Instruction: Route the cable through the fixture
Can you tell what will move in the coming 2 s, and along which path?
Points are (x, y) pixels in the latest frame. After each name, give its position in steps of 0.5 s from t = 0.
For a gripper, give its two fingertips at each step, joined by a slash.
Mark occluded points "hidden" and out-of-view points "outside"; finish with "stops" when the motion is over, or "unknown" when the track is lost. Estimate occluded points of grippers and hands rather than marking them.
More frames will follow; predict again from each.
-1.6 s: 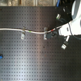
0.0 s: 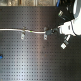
white cable: (35, 32) (34, 33) (33, 32) stops
robot's right gripper: (68, 31)/(69, 31) (67, 30)/(68, 30) (65, 31)/(66, 31) (66, 32)/(66, 32) (66, 31)/(67, 30)

